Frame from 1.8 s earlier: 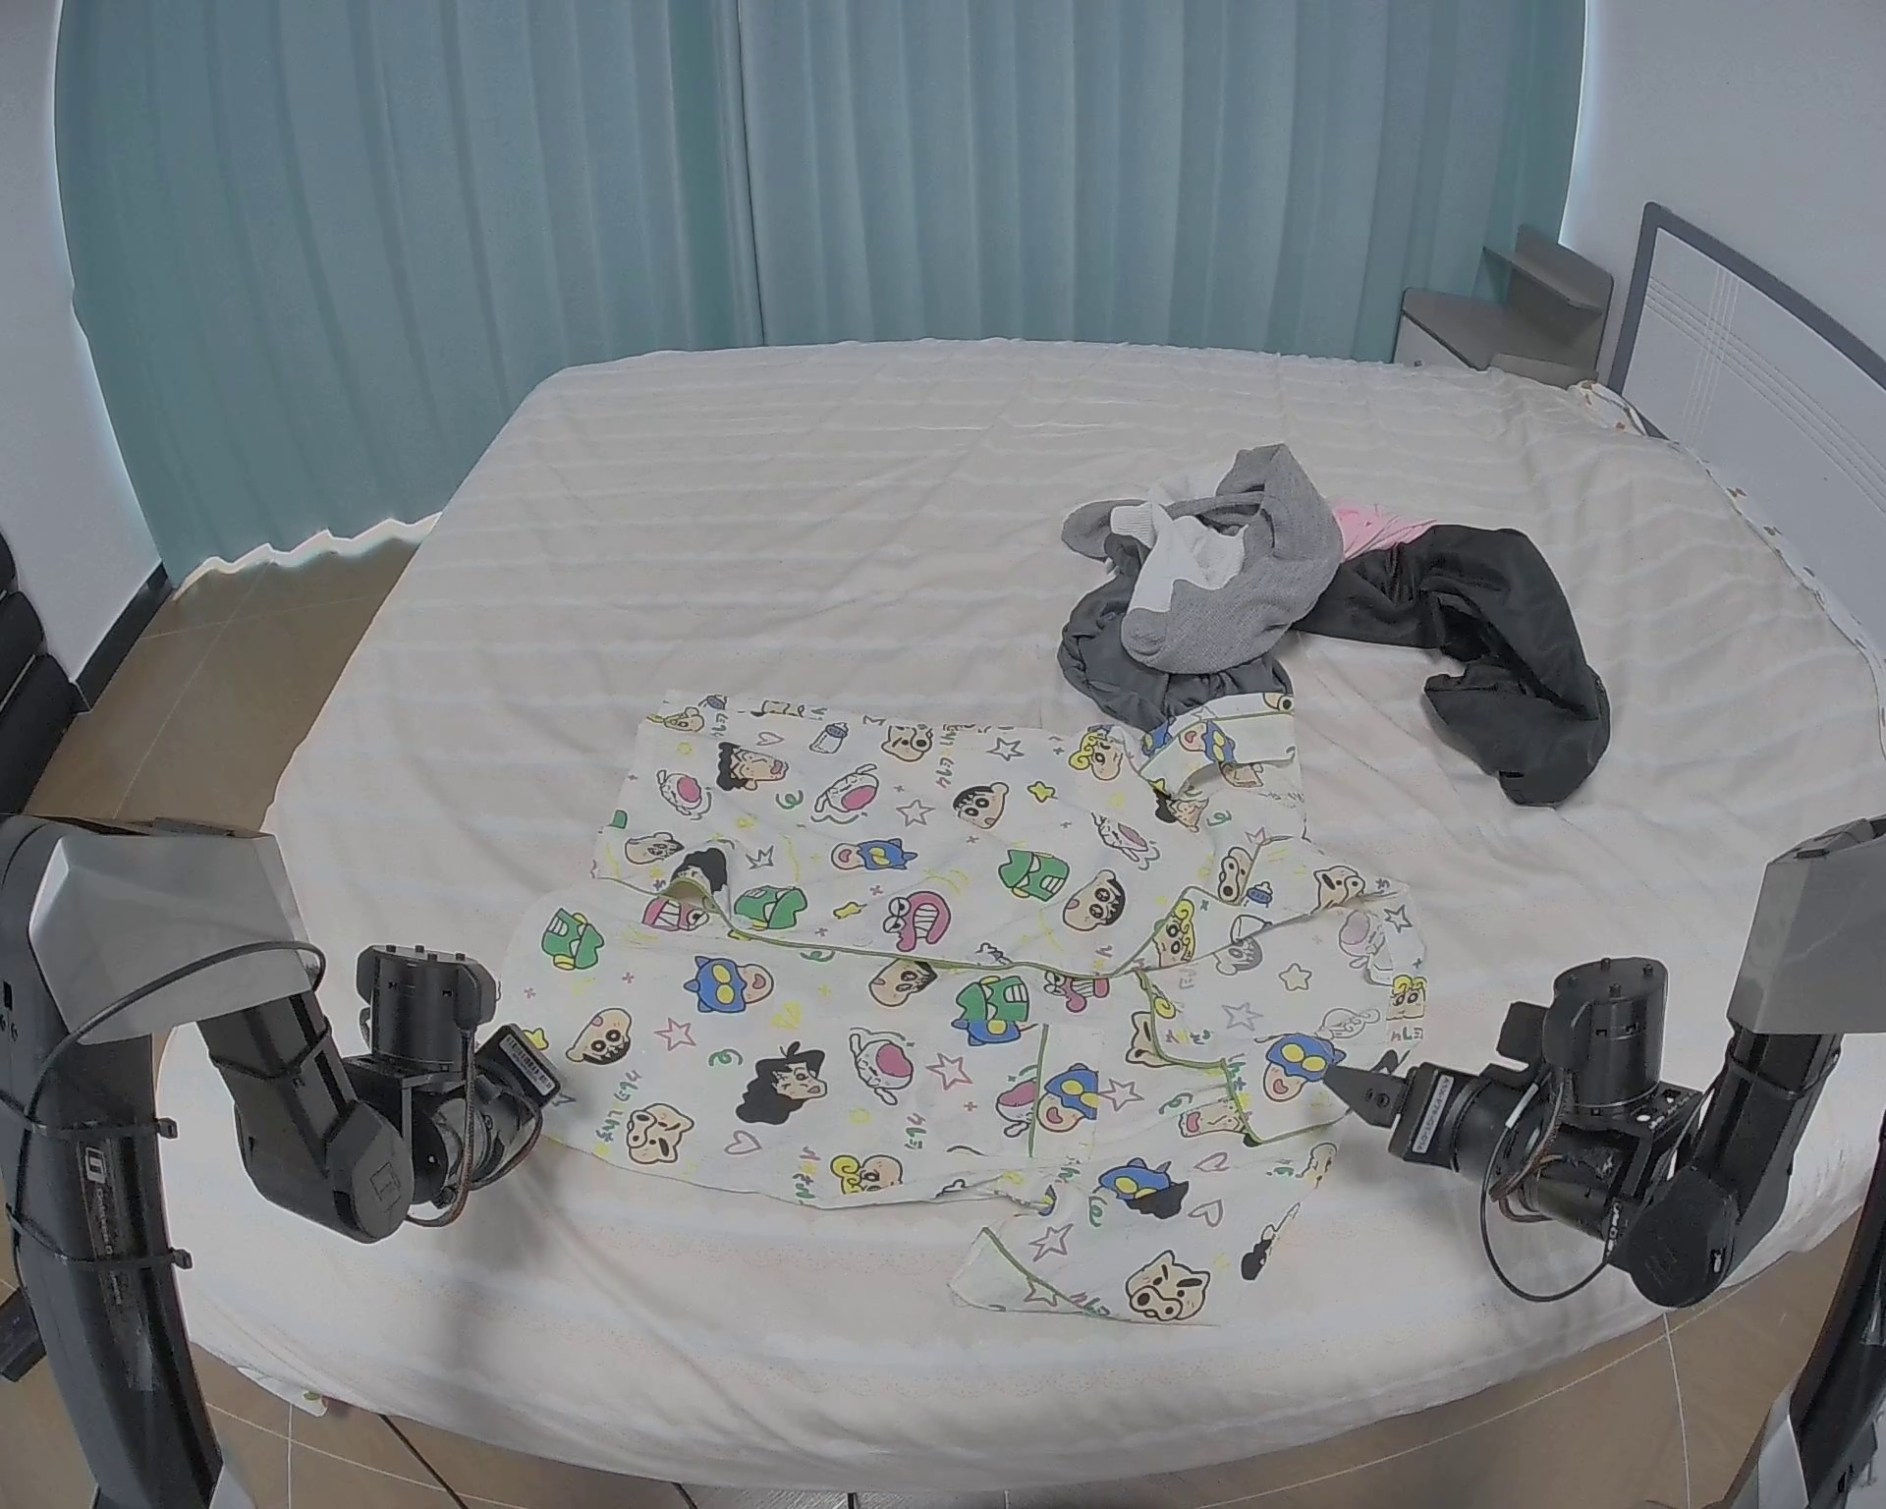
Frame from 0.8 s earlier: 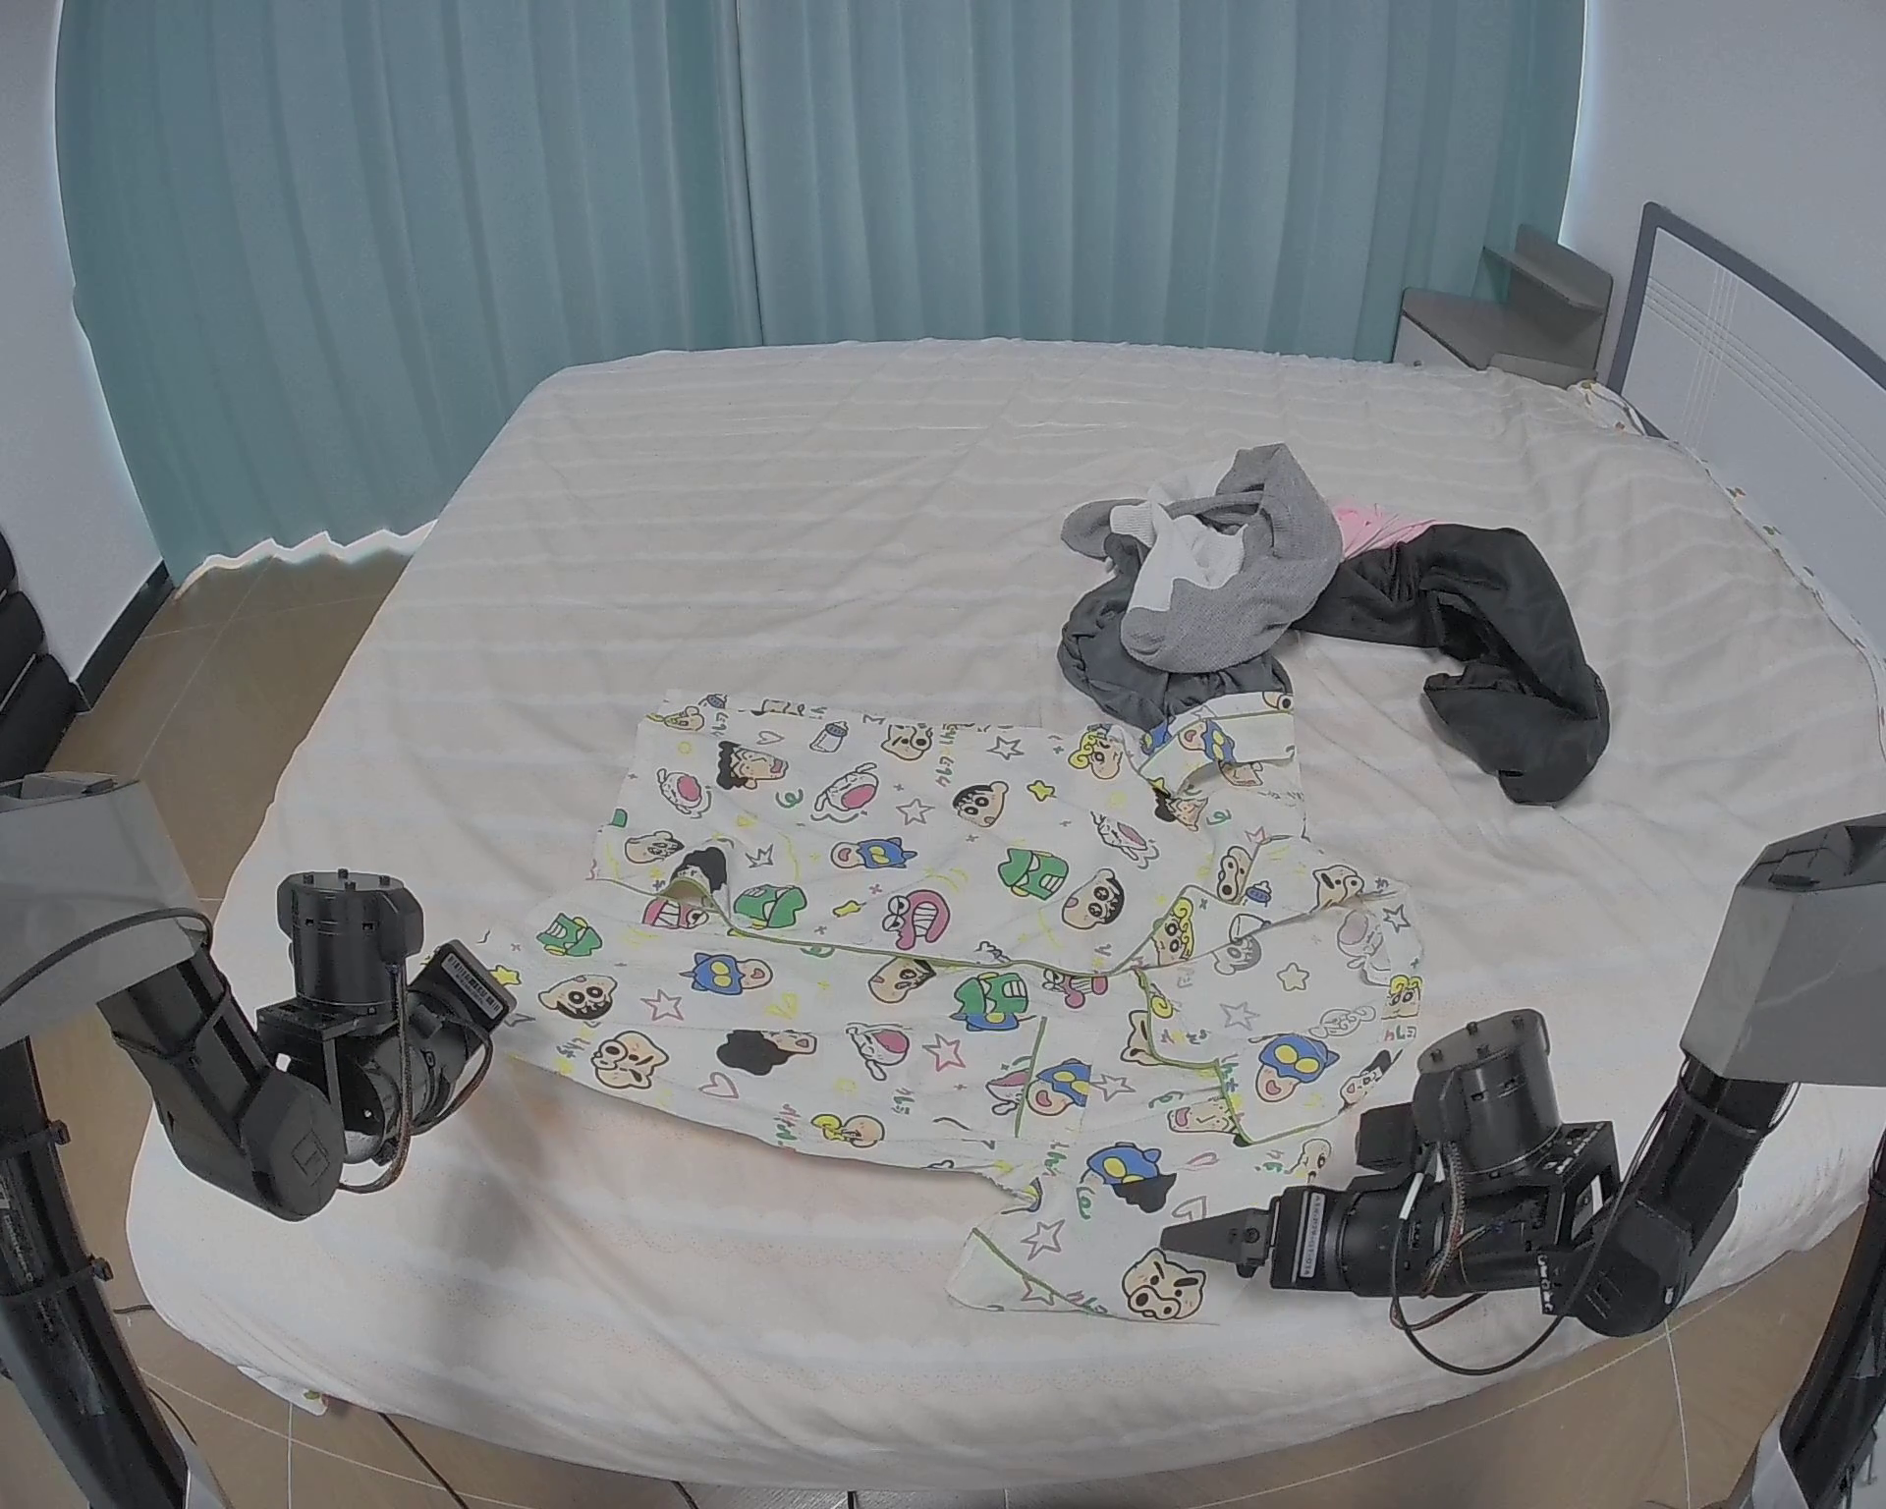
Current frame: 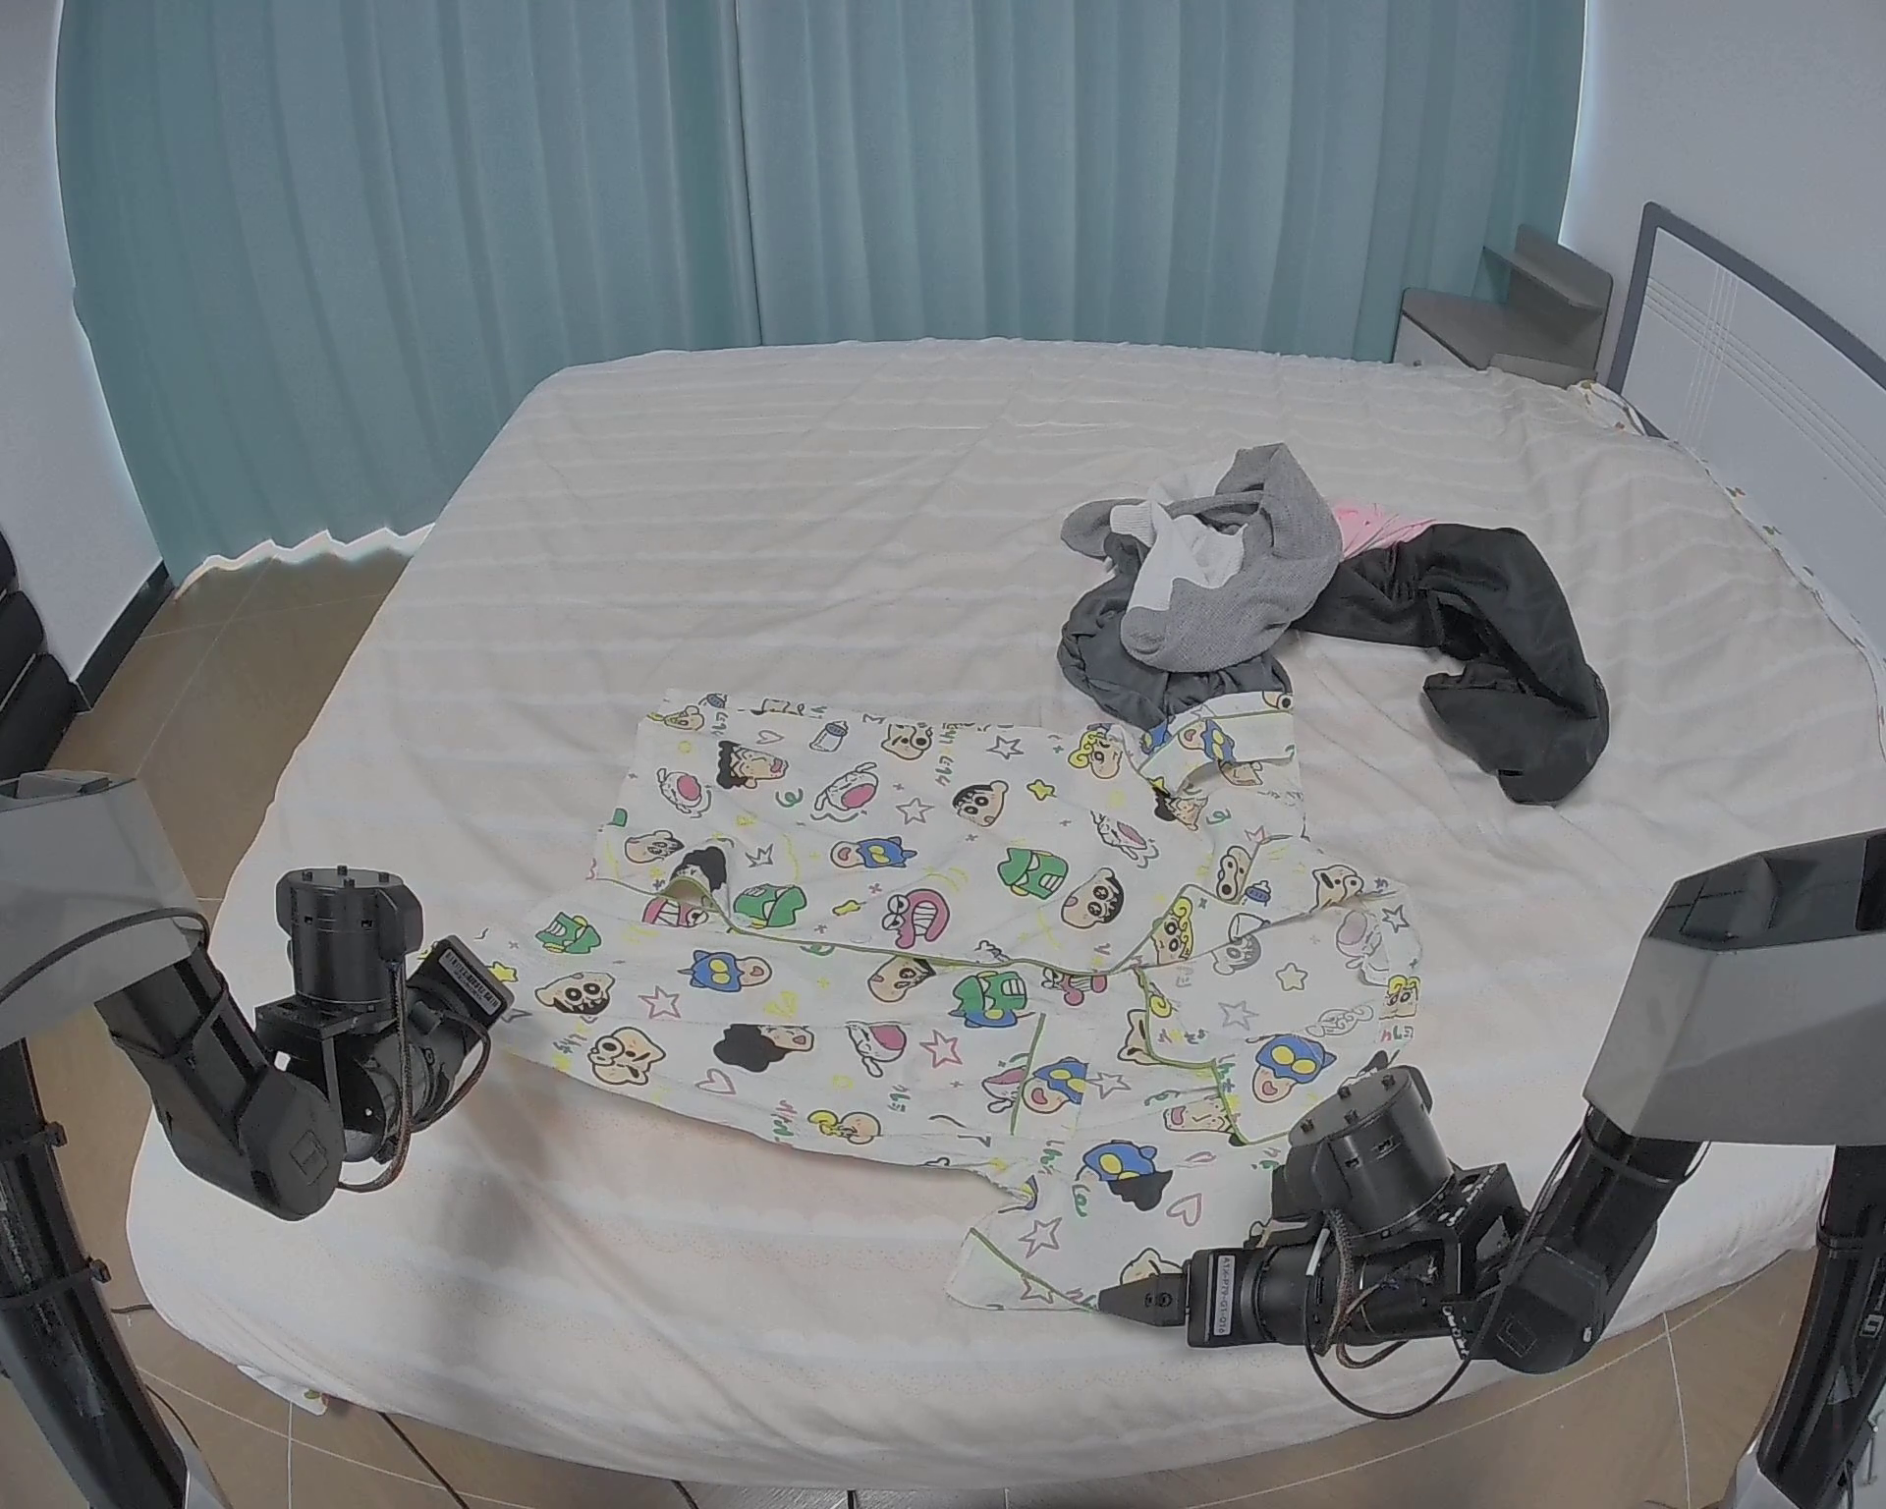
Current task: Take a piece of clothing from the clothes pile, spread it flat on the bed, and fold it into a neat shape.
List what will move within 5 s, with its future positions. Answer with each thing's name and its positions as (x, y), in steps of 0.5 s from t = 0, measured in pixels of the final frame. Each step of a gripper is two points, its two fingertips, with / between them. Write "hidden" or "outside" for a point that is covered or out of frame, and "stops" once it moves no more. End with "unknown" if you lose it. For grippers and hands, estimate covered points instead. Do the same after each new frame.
white cartoon-print pajama shirt: (987, 970) (984, 970) (979, 979) (965, 1008) (954, 1037) (951, 1057) (949, 1073) (944, 1080) (943, 1084) (943, 1085) (945, 1124)
robot's left gripper: (468, 998)/(471, 995) (468, 1006)/(471, 1003) (456, 1041)/(460, 1038) (461, 1094)/(465, 1092) (448, 1179)/(452, 1177) (447, 1207)/(452, 1205) (457, 1219)/(461, 1216) (450, 1253)/(454, 1251) (444, 1292)/(462, 1286) (398, 1220)/(511, 1162) (428, 1074)/(521, 979)
robot's right gripper: (1108, 1296)/(1236, 1294) (1158, 1275)/(1164, 1275) (1217, 1241)/(1223, 1242) (1274, 1280)/(1280, 1280) (1300, 1331)/(1306, 1330) (1312, 1354)/(1318, 1354) (1259, 1357)/(1382, 1347) (1283, 1340)/(1403, 1337) (1289, 1338)/(1409, 1332) (1307, 1206)/(1424, 1214) (1287, 919)/(1395, 978)

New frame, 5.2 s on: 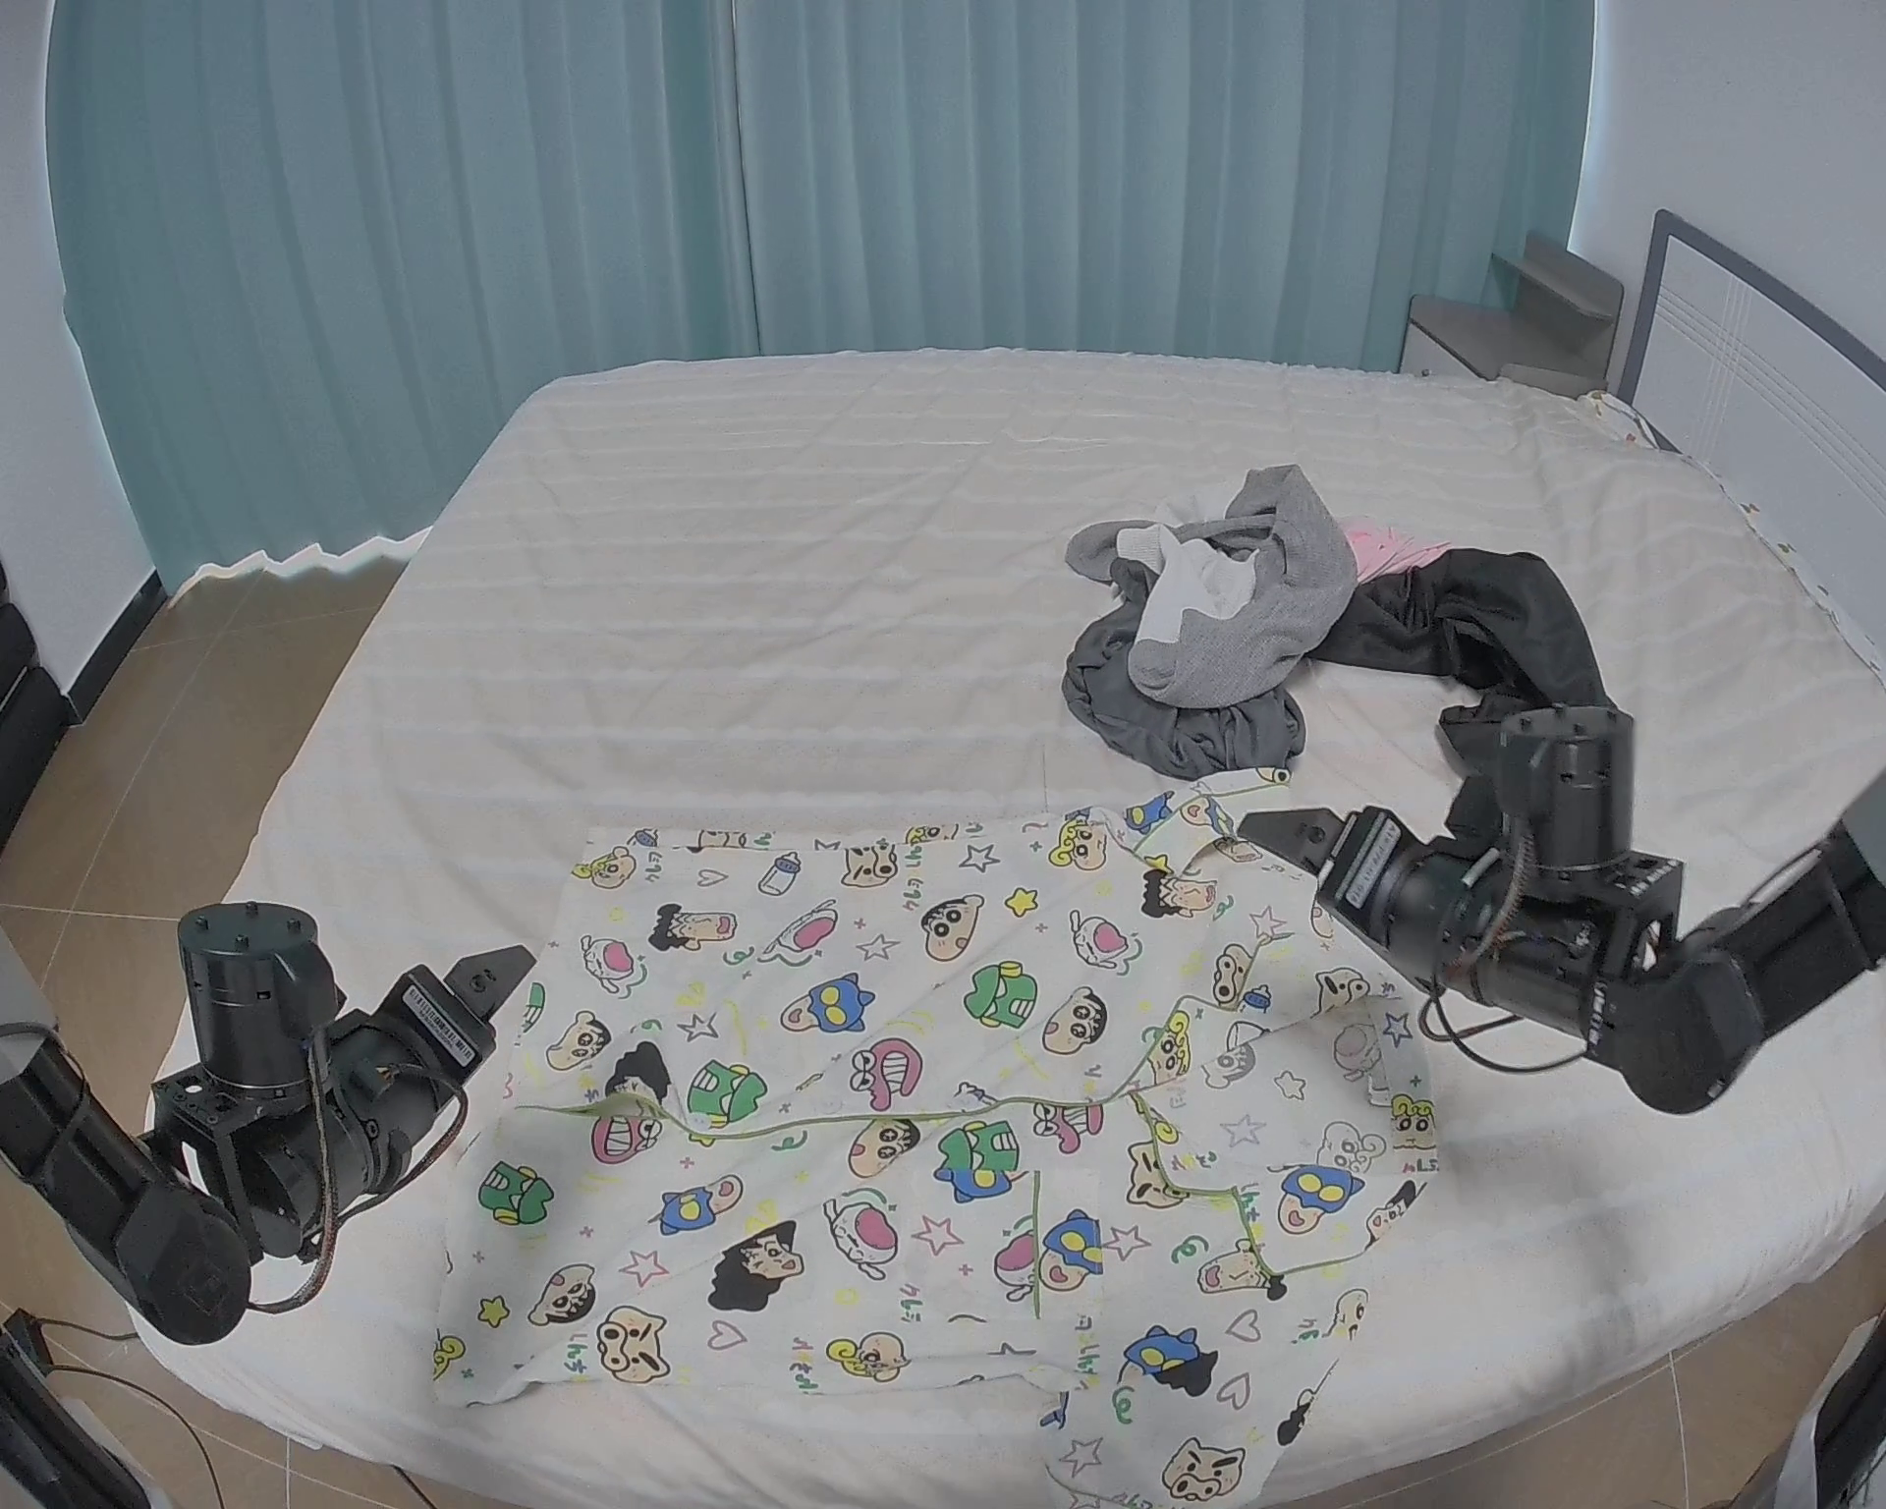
white cartoon-print pajama shirt: (946, 1149) (947, 1187) (949, 1224) (949, 1222) stops
robot's left gripper: (438, 1064)/(524, 962) (466, 1073)/(540, 961) (470, 1079)/(542, 966) (470, 1080)/(543, 968) (473, 1085)/(547, 973) (481, 1027)/(569, 934) (486, 944)/(587, 896) (517, 958)/(612, 931) (566, 980)/(623, 966) (562, 951)/(567, 950) (525, 917)/(529, 916)
robot's right gripper: (1248, 829)/(1347, 914) (1154, 804)/(1247, 888) (1125, 834)/(1217, 911) (1108, 667)/(1190, 755) (1128, 645)/(1214, 728) (1195, 735)/(1288, 819) (1261, 907)/(1364, 973) (1292, 1013)/(1400, 1056) (1289, 1035)/(1397, 1076) stops

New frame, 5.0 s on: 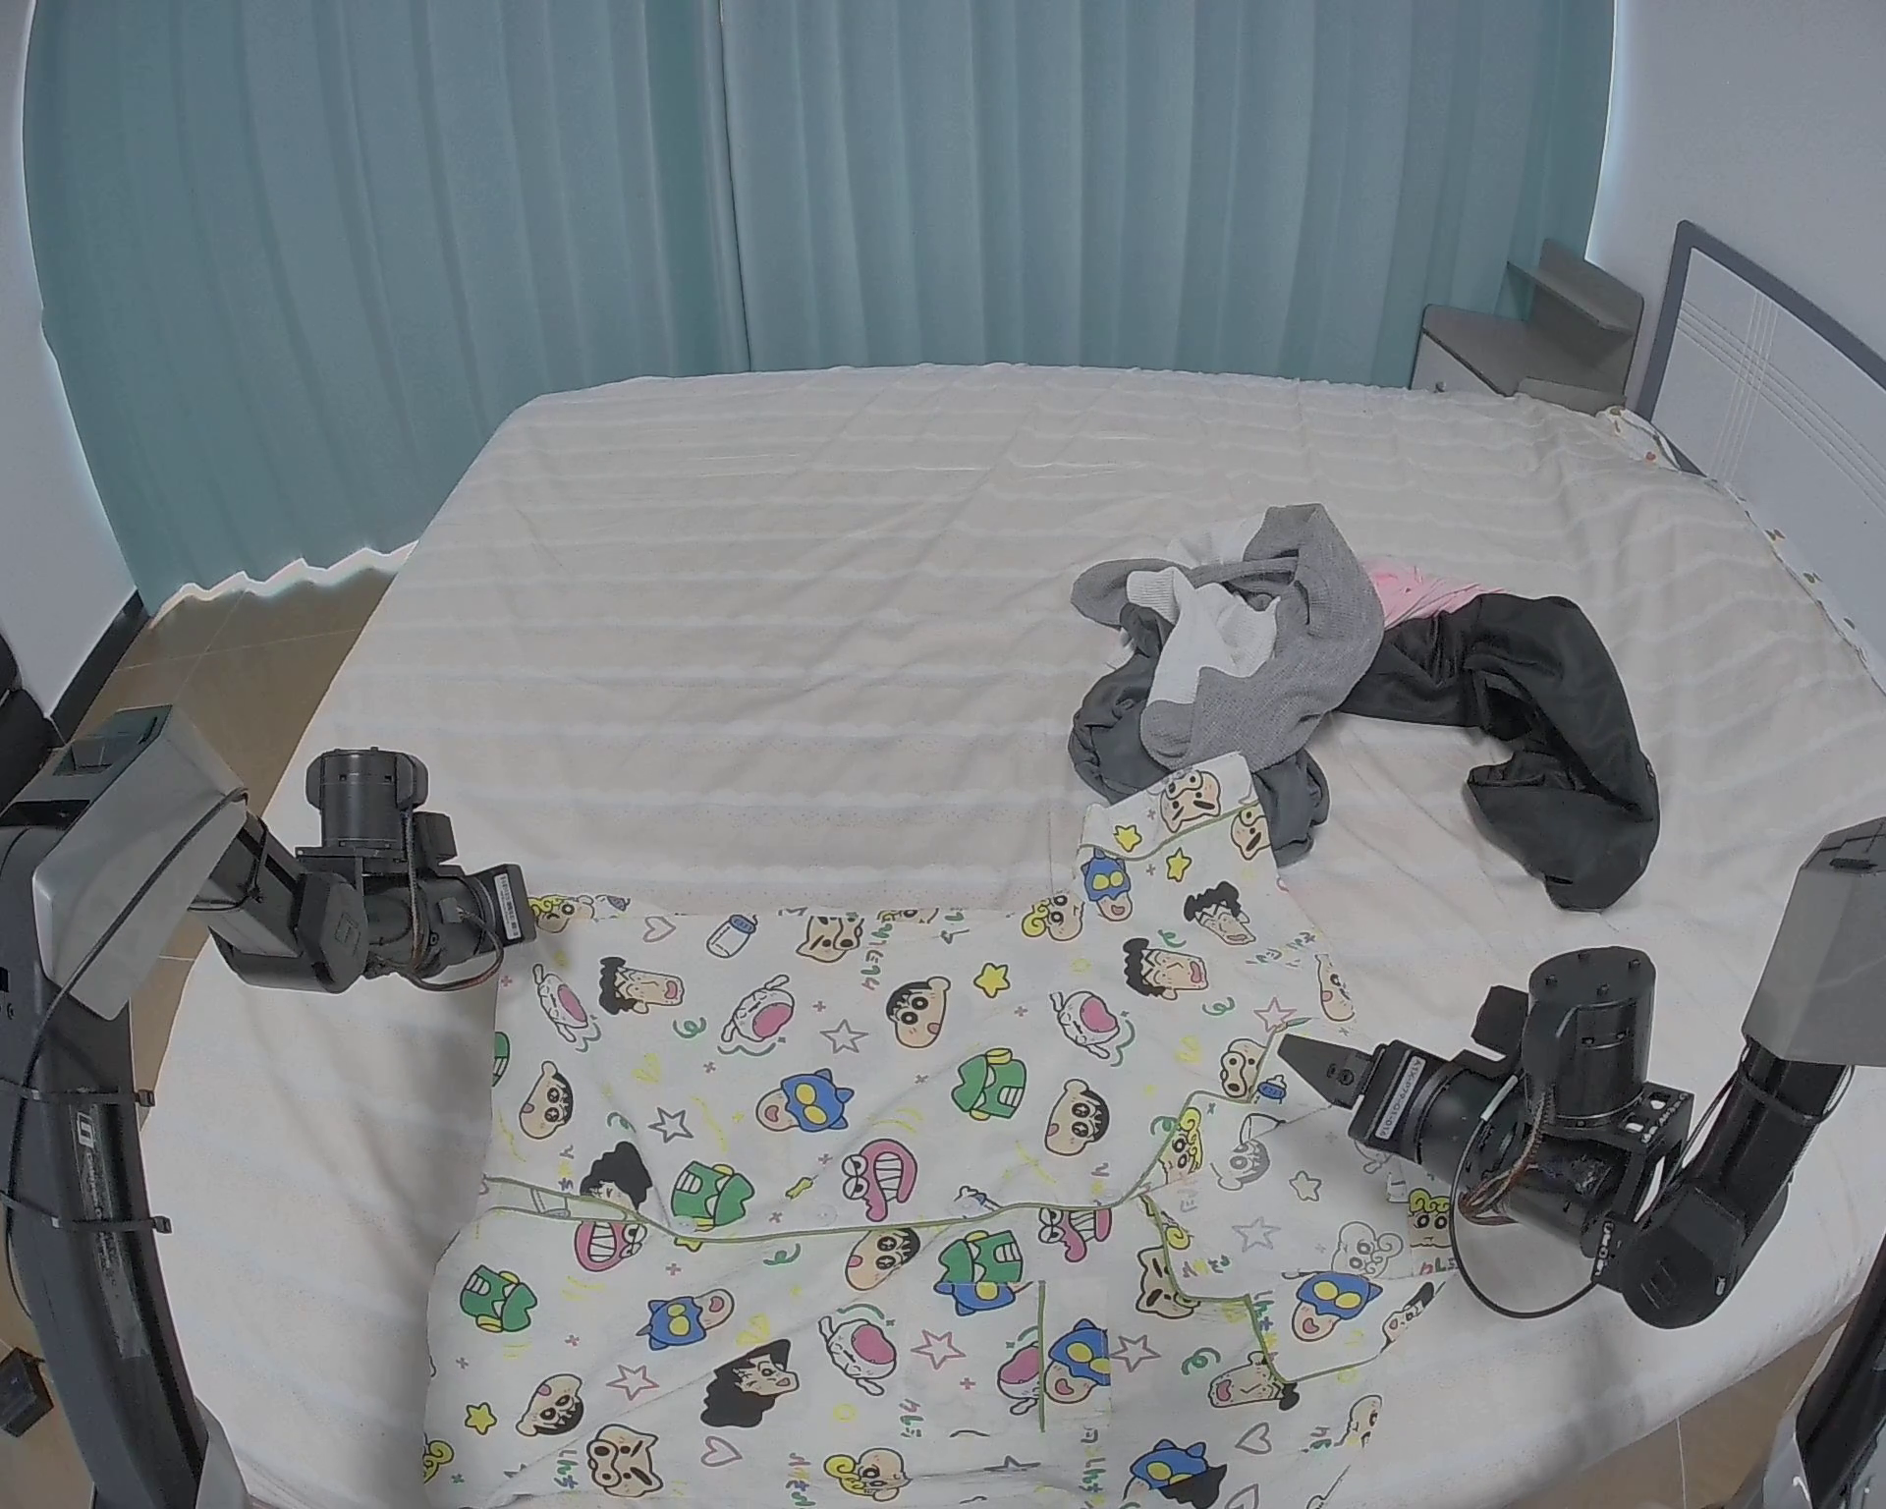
white cartoon-print pajama shirt: (940, 1211) (940, 1211) (940, 1211) (940, 1211) (940, 1211) (937, 1211) (935, 1211) (934, 1211) (935, 1197) (938, 1117) (940, 1014)
robot's left gripper: (525, 917)/(529, 916) (515, 905)/(519, 904) (509, 979)/(518, 975) (474, 1058)/(570, 1035) (493, 1098)/(589, 1077) (541, 1137)/(548, 1136) (496, 1113)/(500, 1112) (459, 1140)/(525, 1122) (431, 1225)/(517, 1184) (401, 1241)/(486, 1196) (412, 1268)/(501, 1225)
robot's right gripper: (1289, 1044)/(1396, 1084) (1290, 1045)/(1397, 1086) (1292, 1047)/(1399, 1088) (1291, 1061)/(1399, 1100) (1291, 1062)/(1398, 1101) (1290, 1059)/(1398, 1098) (1291, 1060)/(1398, 1098) (1294, 1058)/(1401, 1097) (1290, 1090)/(1400, 1122) (1284, 1105)/(1396, 1128) (1279, 1119)/(1392, 1139)

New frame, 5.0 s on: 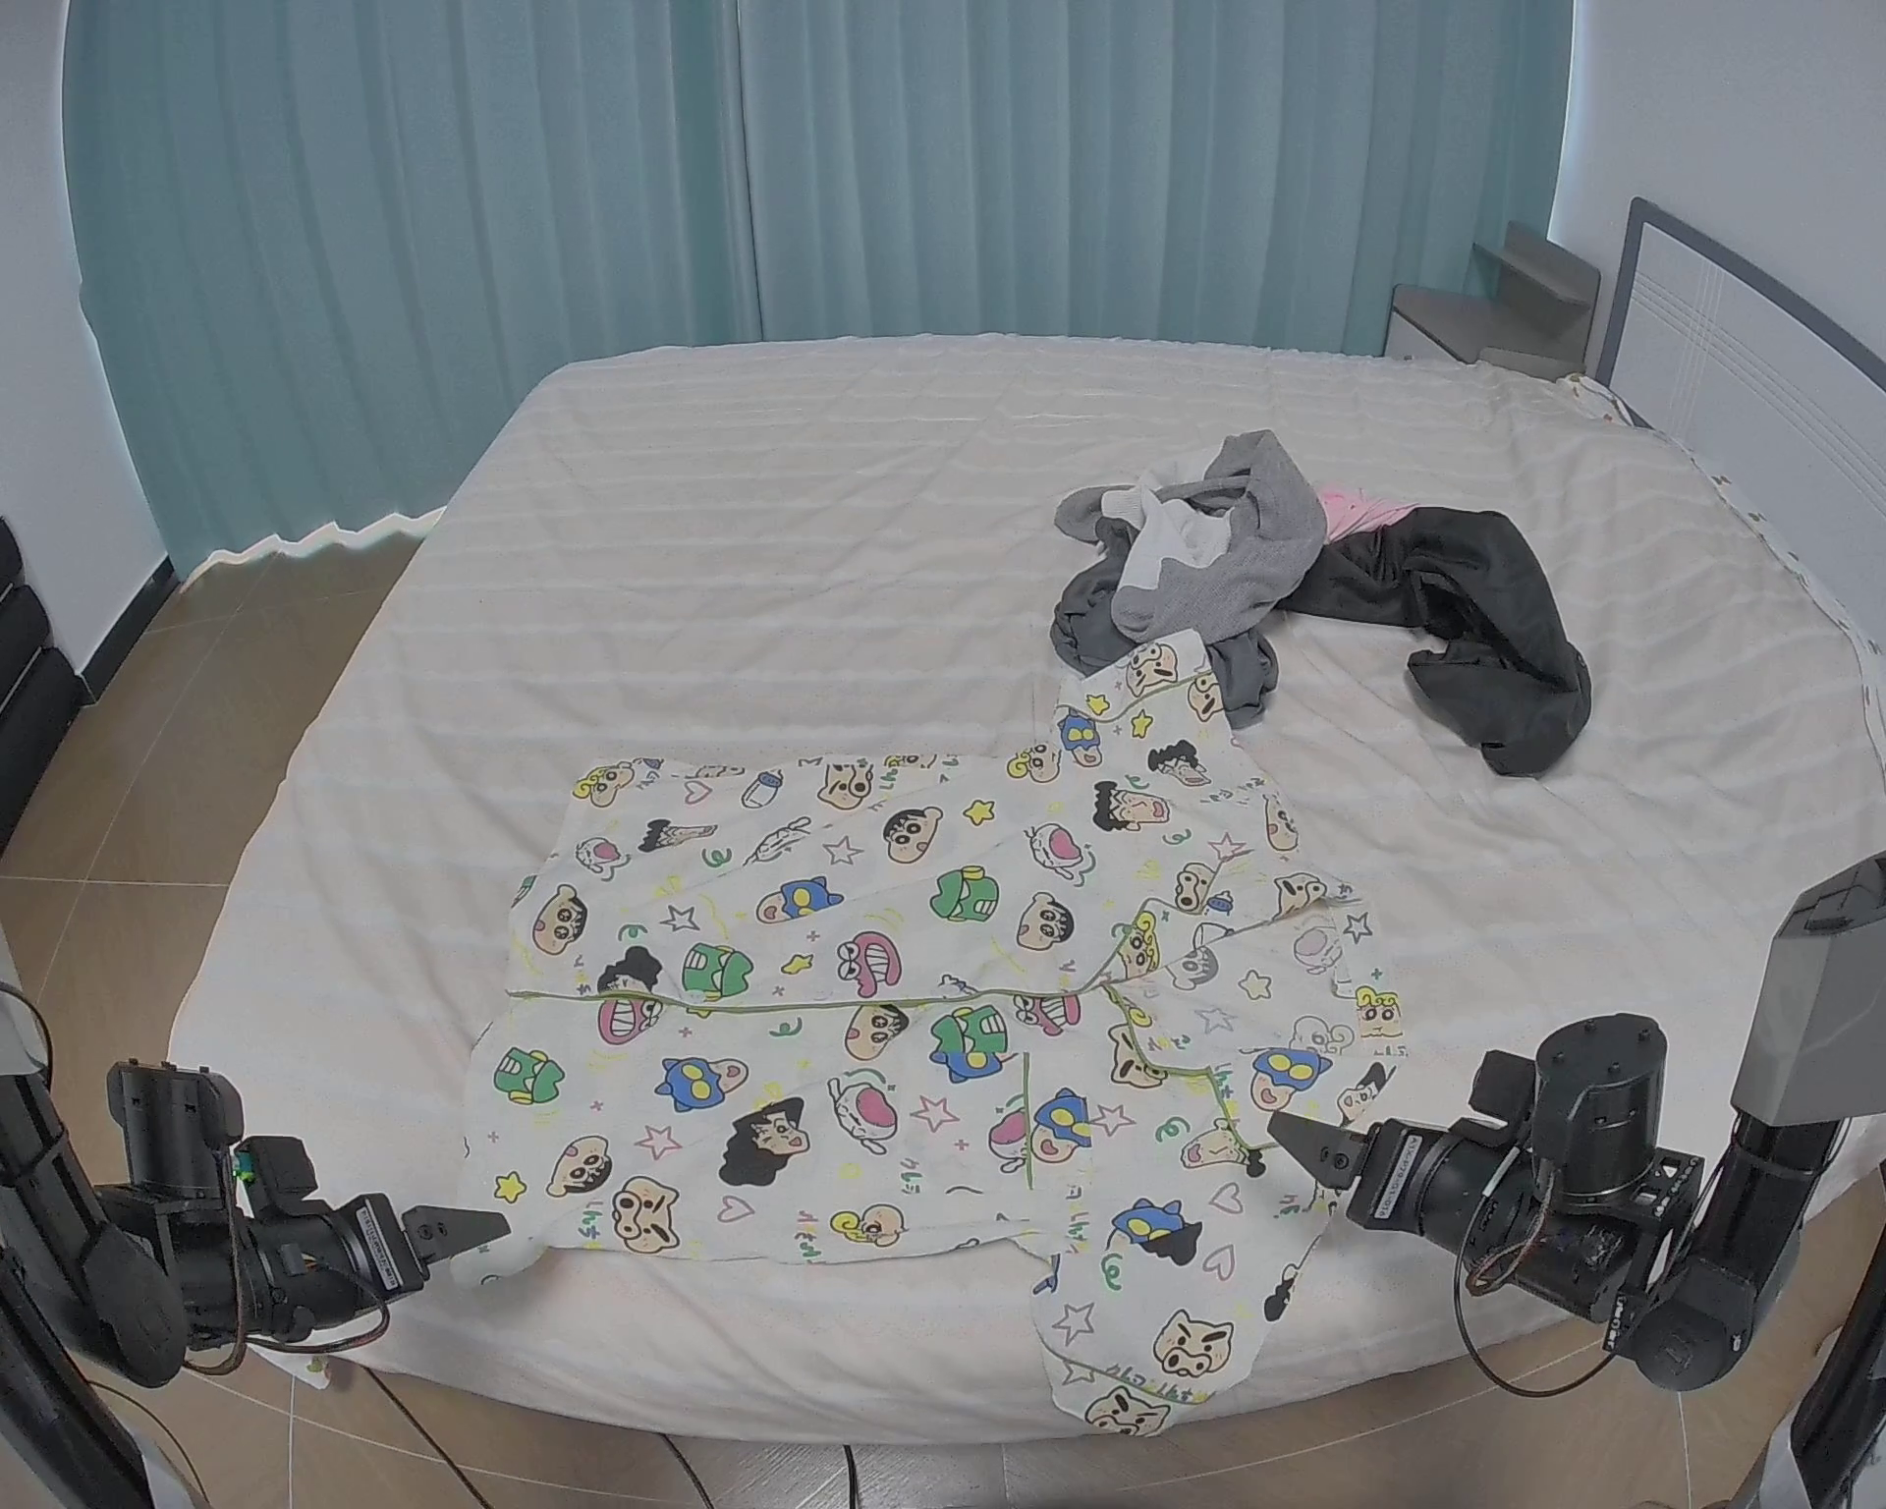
robot's left gripper: (412, 1268)/(501, 1225) (439, 1214)/(526, 1163) (504, 1208)/(575, 1154) (496, 1170)/(500, 1167) (460, 1115)/(463, 1111) (460, 1120)/(463, 1116) (461, 1121)/(464, 1117) (466, 1153)/(470, 1150) (468, 1187)/(472, 1184) (465, 1261)/(470, 1260) (460, 1243)/(465, 1242)
robot's right gripper: (1279, 1119)/(1392, 1139) (1271, 1125)/(1385, 1143) (1266, 1127)/(1381, 1146) (1228, 1200)/(1340, 1207) (1188, 1286)/(1302, 1273) (1121, 1317)/(1243, 1301) (1100, 1300)/(1232, 1295) (1177, 1308)/(1184, 1308) (1231, 1343)/(1238, 1342) (1260, 1380)/(1266, 1380) (1266, 1343)/(1272, 1342)

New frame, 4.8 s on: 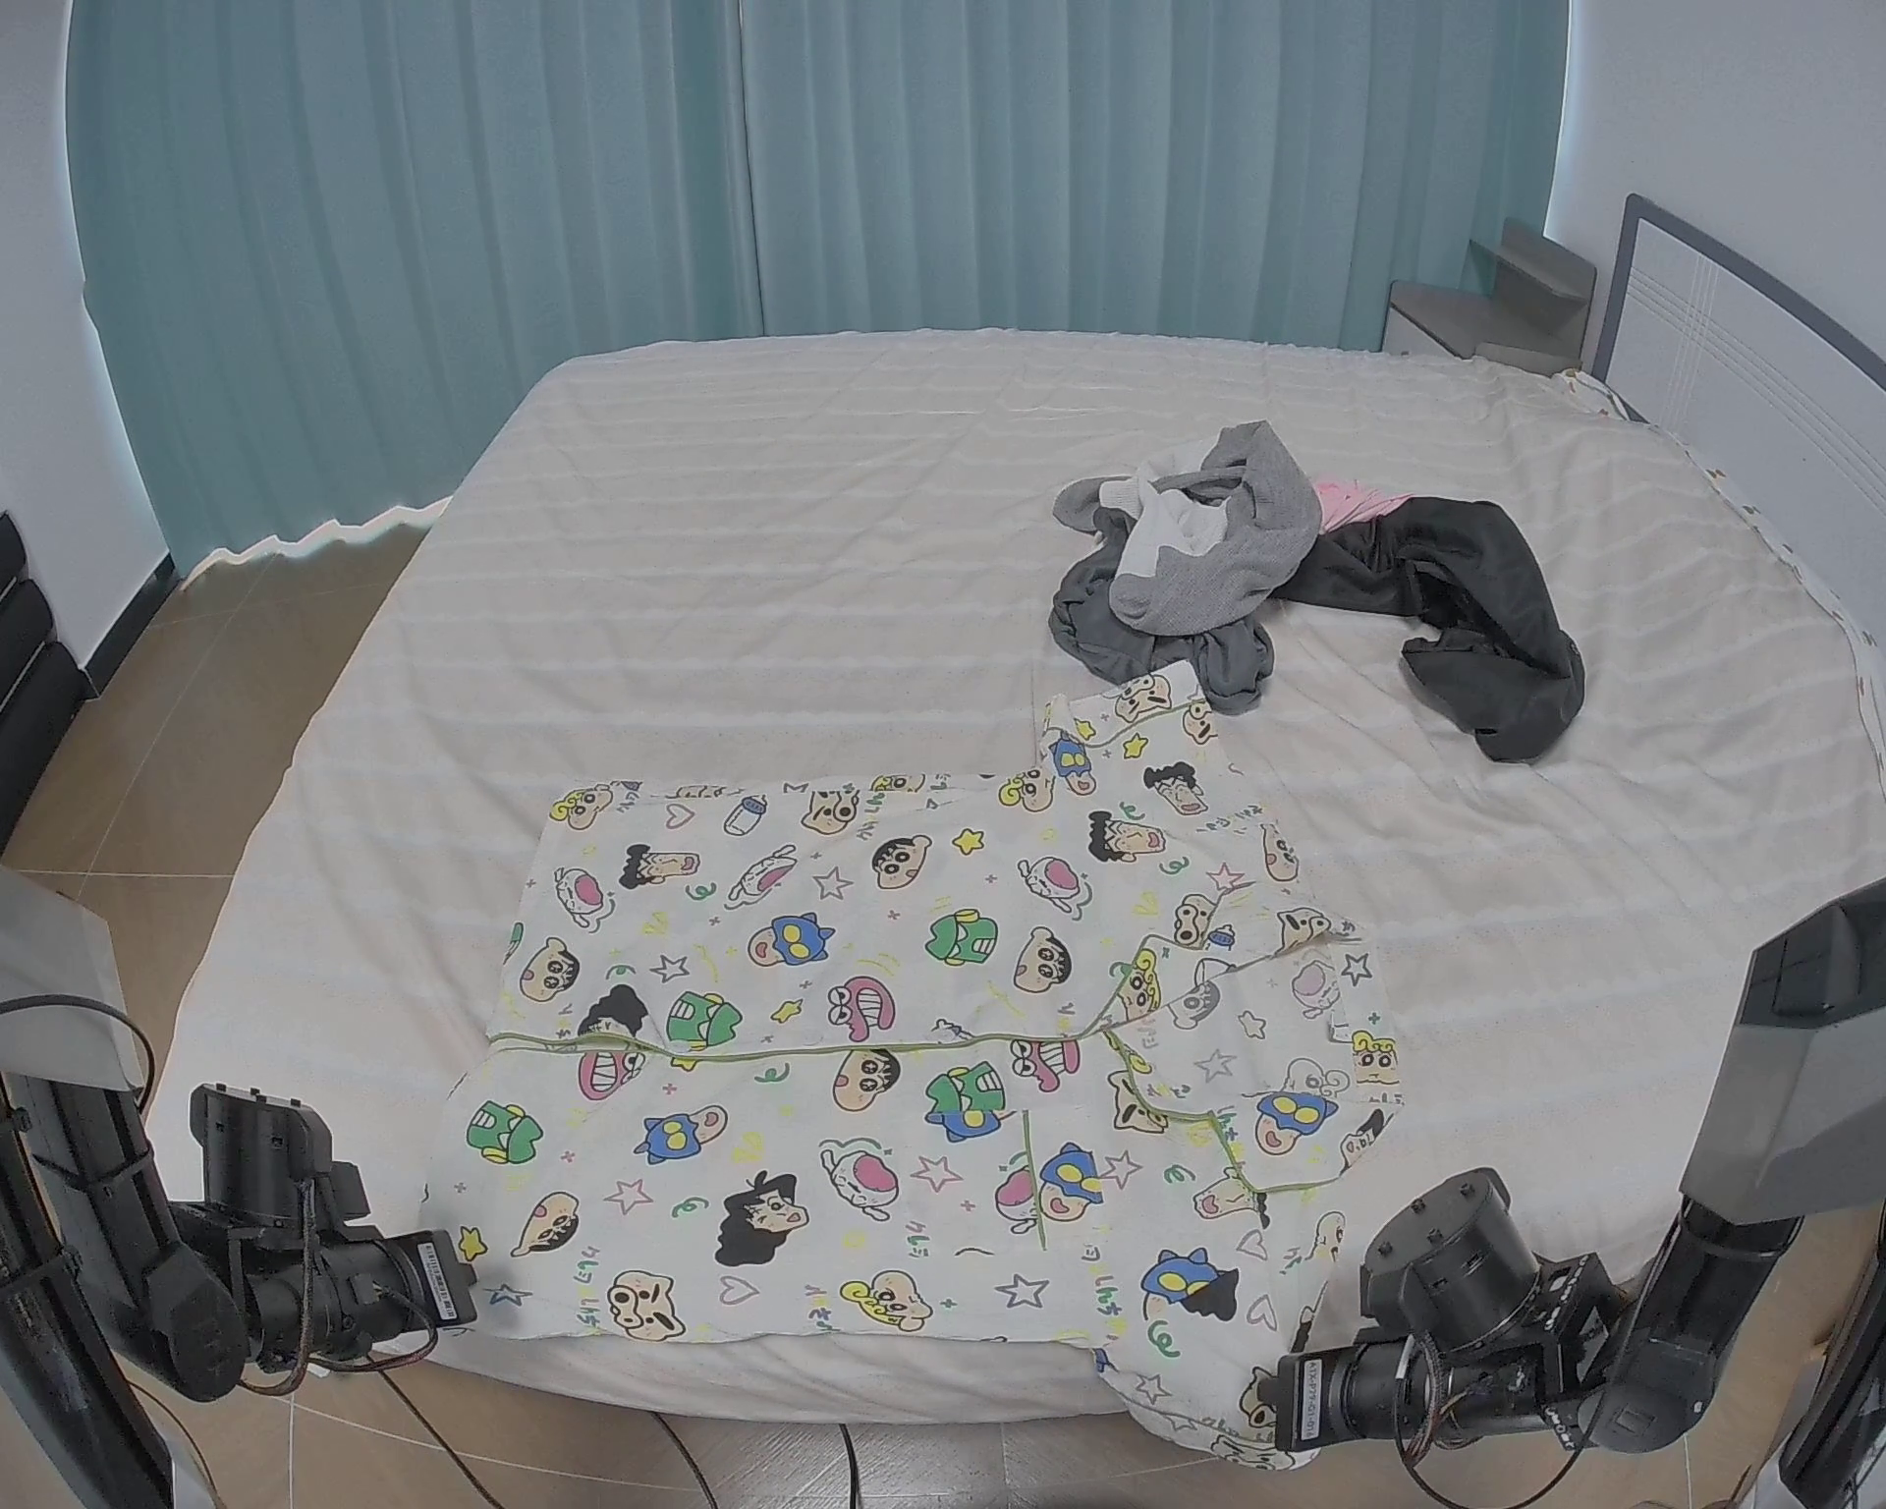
white cartoon-print pajama shirt: (934, 1067) (939, 1019) (943, 972) (946, 943) stops
robot's left gripper: (462, 1276)/(467, 1275) (461, 1119)/(466, 1116) (493, 979)/(498, 976) (539, 942)/(544, 938) (482, 959)/(574, 885) (489, 990)/(587, 902) (545, 1036)/(644, 945) (559, 993)/(646, 900) (527, 875)/(603, 775) (485, 933)/(575, 867) (468, 986)/(562, 949)
robot's right gripper: (1265, 1389)/(1271, 1388) (1276, 1189)/(1282, 1190) (1280, 1013)/(1286, 1015) (1261, 974)/(1266, 977) (1211, 947)/(1314, 999) (1266, 917)/(1362, 975) (1300, 913)/(1384, 983) (1286, 937)/(1372, 1004) (1277, 946)/(1365, 1011) (1275, 954)/(1364, 1018) (1269, 976)/(1359, 1037)

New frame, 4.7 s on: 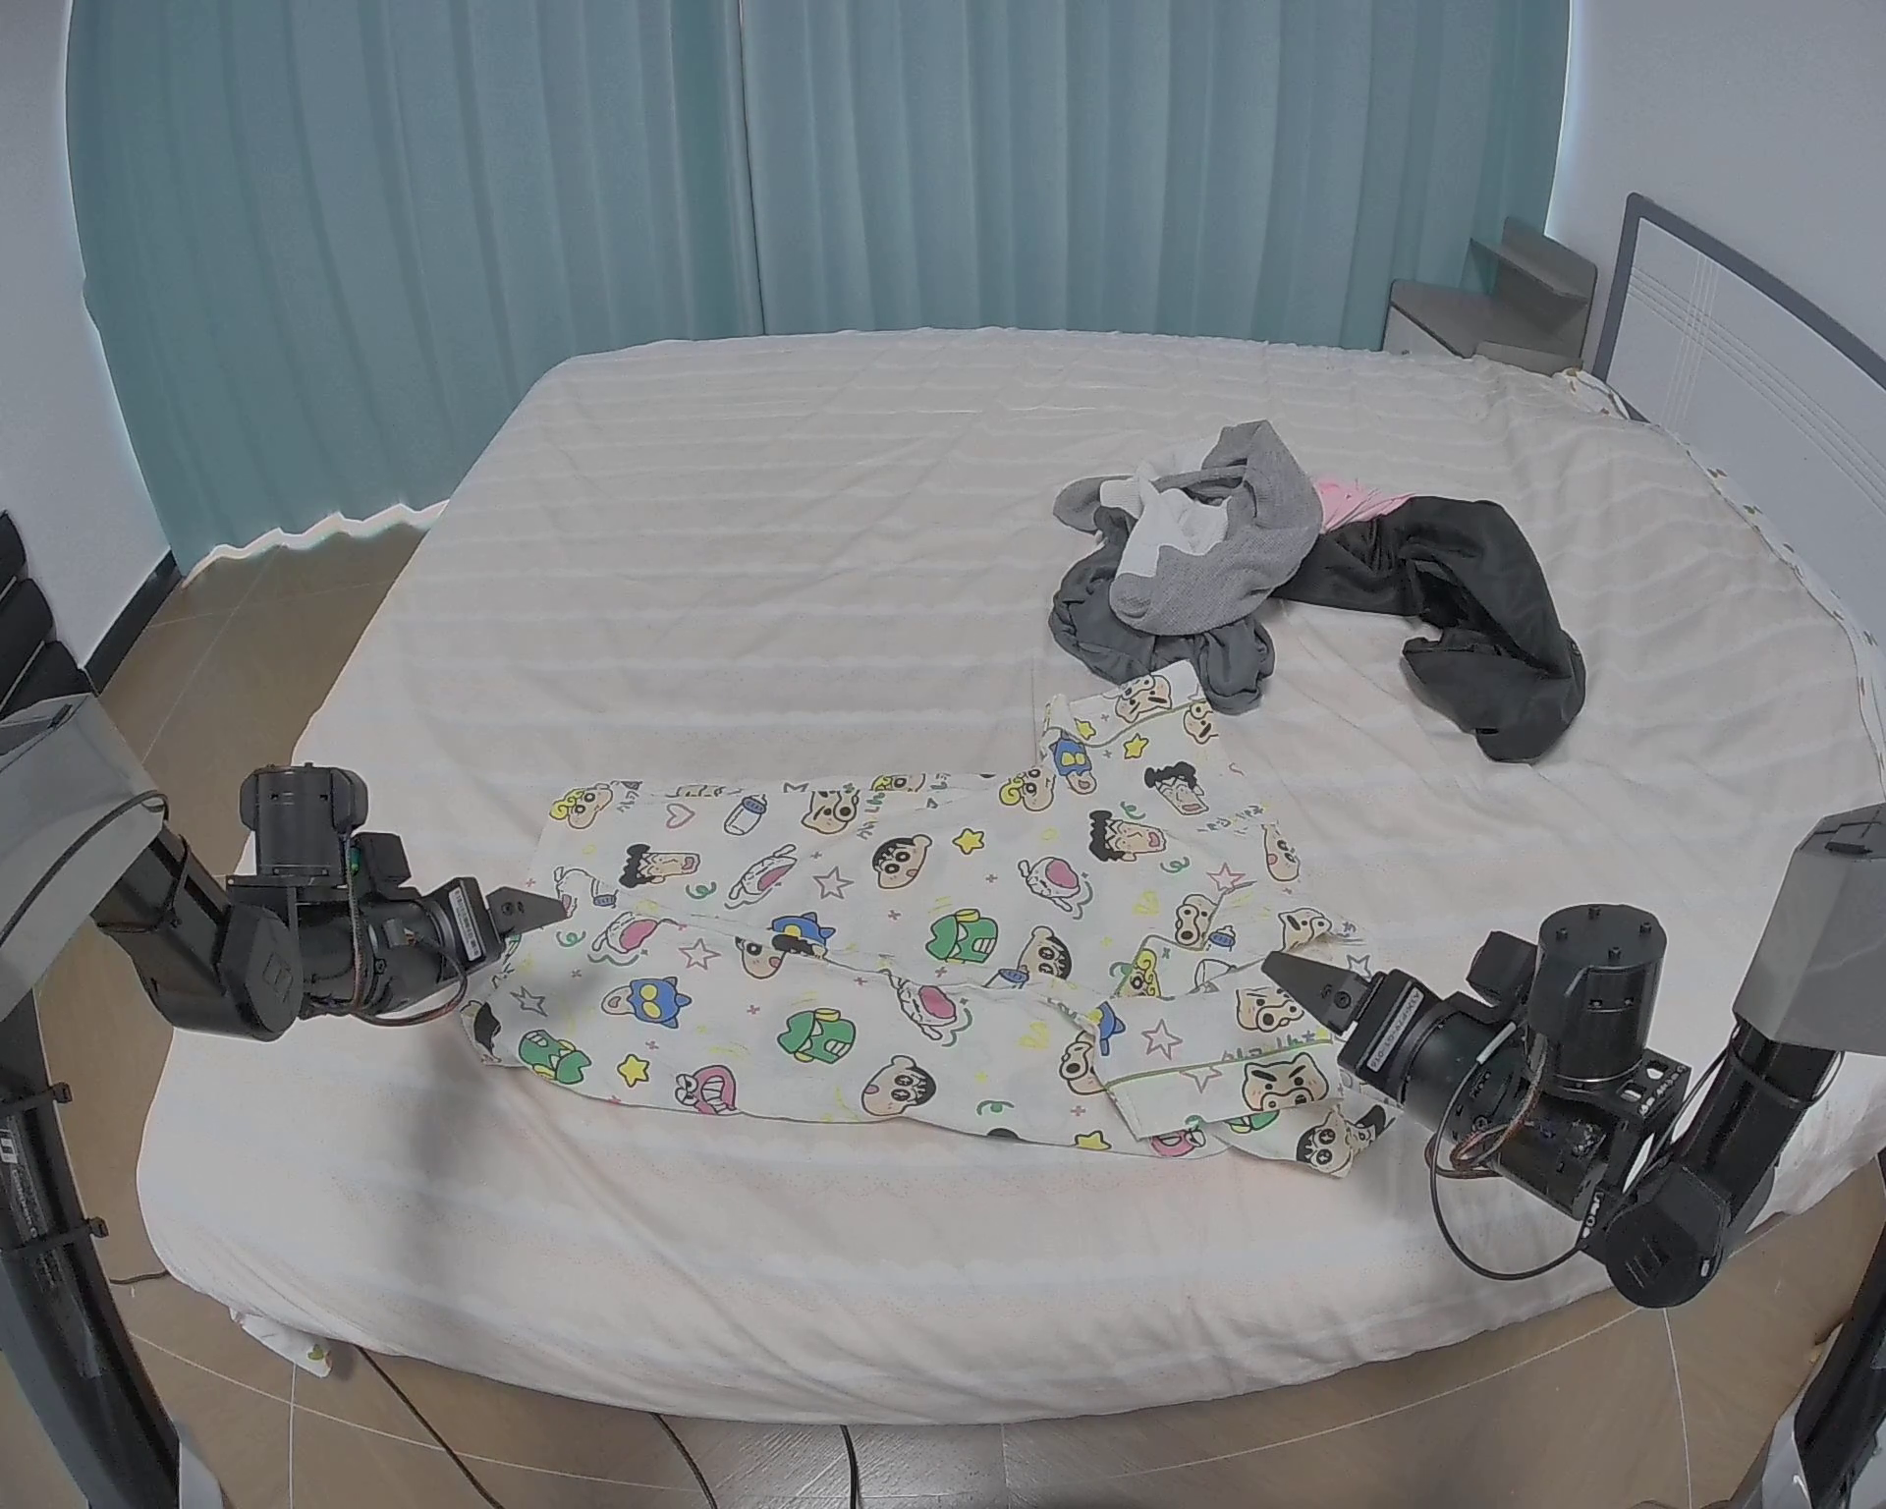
robot's left gripper: (469, 961)/(561, 913) (483, 985)/(577, 950) (540, 1003)/(544, 1002) (505, 1031)/(509, 1030) (492, 1064)/(497, 1064) (467, 1068)/(471, 1067) (457, 1111)/(462, 1111) (432, 1127)/(483, 1123) (430, 1151)/(495, 1077) (439, 1220)/(463, 1124) (440, 1237)/(464, 1140)
robot's right gripper: (1273, 963)/(1362, 1026) (1266, 981)/(1357, 1041) (1264, 983)/(1356, 1043) (1264, 983)/(1355, 1043) (1263, 986)/(1354, 1046) (1260, 988)/(1352, 1047) (1261, 988)/(1353, 1047) (1255, 995)/(1346, 1054) (1190, 1028)/(1283, 1091) (1141, 1101)/(1233, 1177) (1124, 1052)/(1210, 1134)

